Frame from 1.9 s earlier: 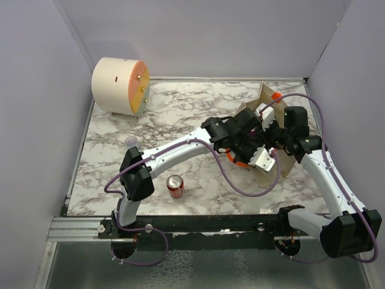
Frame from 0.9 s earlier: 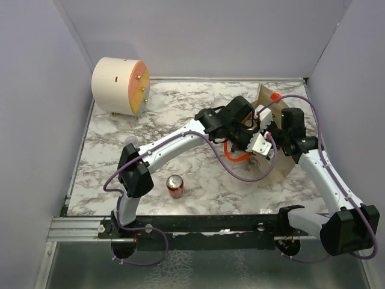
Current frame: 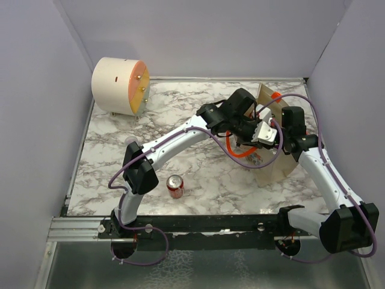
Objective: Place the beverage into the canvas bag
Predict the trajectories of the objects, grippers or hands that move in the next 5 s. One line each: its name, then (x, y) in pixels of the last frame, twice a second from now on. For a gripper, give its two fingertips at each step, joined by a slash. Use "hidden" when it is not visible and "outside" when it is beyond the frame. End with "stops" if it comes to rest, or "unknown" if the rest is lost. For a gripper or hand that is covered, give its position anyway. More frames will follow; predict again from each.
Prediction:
robot's left gripper: (263, 146)/(263, 147) (264, 146)/(264, 146) (264, 146)/(264, 146) (265, 145)/(265, 146) (268, 143)/(268, 144) (260, 149)/(260, 150) (260, 150)/(260, 151) (260, 150)/(259, 152) (267, 136)/(261, 149) (224, 118)/(223, 134) (174, 114)/(180, 135)
robot's right gripper: (255, 140)/(259, 136) (256, 141)/(260, 136) (256, 142)/(260, 138) (256, 143)/(260, 138) (256, 144)/(260, 139) (255, 144)/(258, 139) (254, 154)/(260, 145) (253, 144)/(264, 131) (255, 135)/(267, 123) (254, 119)/(267, 105) (225, 129)/(233, 111)

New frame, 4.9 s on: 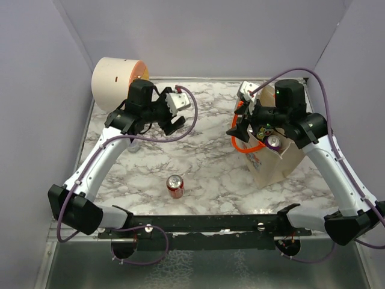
red soda can: (175, 187) (175, 187) (176, 188) (178, 188) (180, 187) (187, 179) (192, 173) (195, 167) (197, 160) (192, 155) (192, 151)
canvas bag with orange handles: (271, 137) (271, 137) (271, 137) (271, 137) (271, 137) (271, 137) (271, 137) (270, 138) (269, 139) (264, 140) (259, 139)
purple soda can: (272, 144) (272, 144) (272, 144) (272, 144) (272, 144) (272, 144) (272, 144) (272, 144) (272, 144) hidden (262, 141)
robot's left gripper: (177, 107)/(185, 125) (168, 147)/(167, 171) (172, 174)/(164, 196) (181, 172)/(173, 193) (184, 178)/(178, 193) (188, 173)/(183, 188) (194, 161)/(189, 177) (196, 157)/(191, 173) (197, 150)/(193, 167) (191, 143)/(189, 160) (189, 141)/(187, 157)
robot's right gripper: (227, 131)/(235, 112) (221, 126)/(229, 109) (221, 121)/(232, 103) (229, 117)/(241, 99) (235, 118)/(248, 101) (239, 117)/(253, 105) (238, 115)/(247, 106) (239, 110)/(241, 108) (230, 112)/(231, 111) (218, 116)/(219, 115) (212, 116)/(213, 114)

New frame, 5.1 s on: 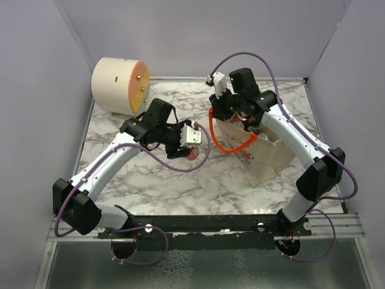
red soda can: (192, 151) (197, 124) (239, 101) (263, 123) (271, 139) (277, 148) (276, 150) (274, 151) (273, 153) stops
robot's left gripper: (190, 138)/(189, 155) (192, 113)/(196, 130) (229, 87)/(235, 105) (257, 108)/(263, 123) (268, 124)/(272, 139) (274, 136)/(277, 151) (272, 138)/(276, 153) (270, 136)/(275, 151) (272, 139)/(275, 154) (271, 144)/(273, 159) (274, 143)/(275, 159)
robot's right gripper: (211, 115)/(214, 113) (219, 108)/(230, 96) (269, 98)/(286, 91) (291, 111)/(310, 109) (297, 120)/(317, 119) (296, 122)/(315, 121) (297, 124)/(317, 120) (296, 141)/(314, 136) (291, 148)/(306, 144) (292, 145)/(305, 141) (292, 142)/(302, 139)

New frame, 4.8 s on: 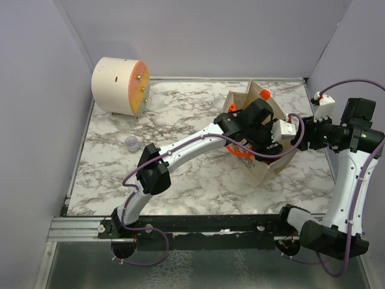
robot's left gripper: (273, 144)/(274, 160) (276, 145)/(276, 161) (275, 147)/(275, 162) (271, 148)/(271, 164) (272, 151)/(270, 166) (273, 151)/(272, 167) (272, 151)/(272, 165) (270, 149)/(272, 162) (267, 147)/(271, 158) stops
robot's right gripper: (292, 141)/(304, 138) (292, 143)/(300, 141) (293, 142)/(296, 141) (289, 144)/(297, 141) (289, 144)/(297, 141) (286, 144)/(296, 139) (285, 144)/(294, 136) (284, 147)/(293, 137) (283, 155)/(291, 142) (281, 158)/(286, 144) (278, 159)/(281, 145)

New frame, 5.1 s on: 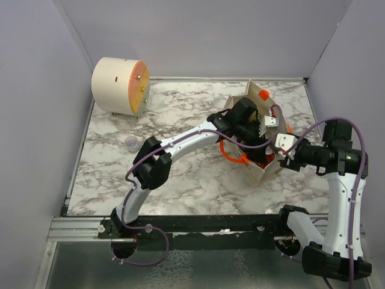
robot's left gripper: (267, 150)/(267, 162) (269, 147)/(269, 160) (262, 123)/(263, 136) (253, 92)/(259, 108) (244, 90)/(252, 105) (236, 99)/(243, 113) (232, 102)/(239, 116) (228, 103)/(237, 115) (226, 109)/(235, 120) stops
robot's right gripper: (278, 159)/(281, 145) (278, 154)/(282, 139) (275, 148)/(282, 133) (273, 133)/(281, 121) (270, 121)/(278, 112) (267, 107)/(275, 100) (262, 106)/(269, 98) (264, 104)/(266, 102) (265, 103)/(266, 103) stops

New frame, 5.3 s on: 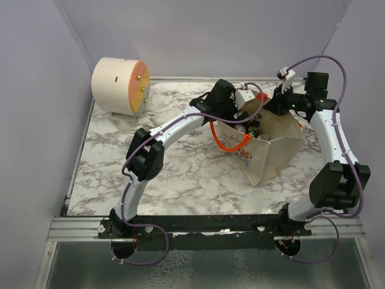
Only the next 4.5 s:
robot's left gripper: (226, 105)/(236, 122) (229, 89)/(240, 108) (225, 76)/(238, 95) (218, 78)/(228, 92) (223, 92)/(228, 101) (227, 96)/(227, 97) (229, 98)/(229, 98) stops
robot's right gripper: (264, 107)/(264, 106) (263, 107)/(264, 107) (263, 108)/(264, 107) (264, 110)/(264, 109) (261, 105)/(263, 102) (240, 109)/(248, 99) (231, 116)/(233, 113) (230, 116)/(231, 115) (230, 117)/(231, 116) (228, 120)/(230, 118)

